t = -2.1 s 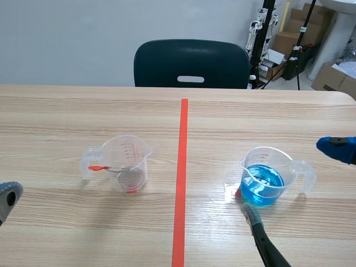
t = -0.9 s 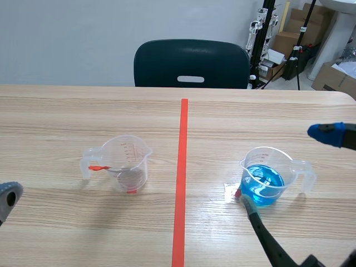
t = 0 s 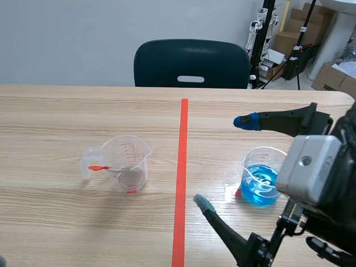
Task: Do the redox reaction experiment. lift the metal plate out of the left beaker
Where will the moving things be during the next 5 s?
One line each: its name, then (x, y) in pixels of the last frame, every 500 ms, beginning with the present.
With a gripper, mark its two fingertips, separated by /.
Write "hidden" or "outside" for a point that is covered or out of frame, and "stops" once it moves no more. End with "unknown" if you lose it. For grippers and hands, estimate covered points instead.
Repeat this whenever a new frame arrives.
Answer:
robot's right gripper: (207, 199)/(244, 129) (175, 192)/(202, 124) (150, 204)/(160, 133) (118, 196)/(128, 126) (102, 190)/(111, 122) (92, 180)/(100, 122) (93, 175)/(99, 128) (101, 173)/(107, 126) (95, 167)/(100, 128) (92, 168)/(97, 130) (98, 167)/(103, 131)

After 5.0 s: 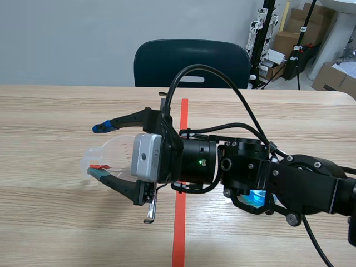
metal plate with red clip: (119, 174) (120, 169) (120, 167) (119, 152) (117, 138) (115, 124) (113, 79) (98, 59) (88, 48) (84, 39) (83, 37)
robot's right gripper: (98, 167)/(103, 131) (101, 156)/(103, 143) (103, 150)/(103, 148) (109, 125)/(109, 123) (120, 95)/(121, 94) (108, 72)/(109, 71) (96, 5)/(97, 4) outside outside outside outside

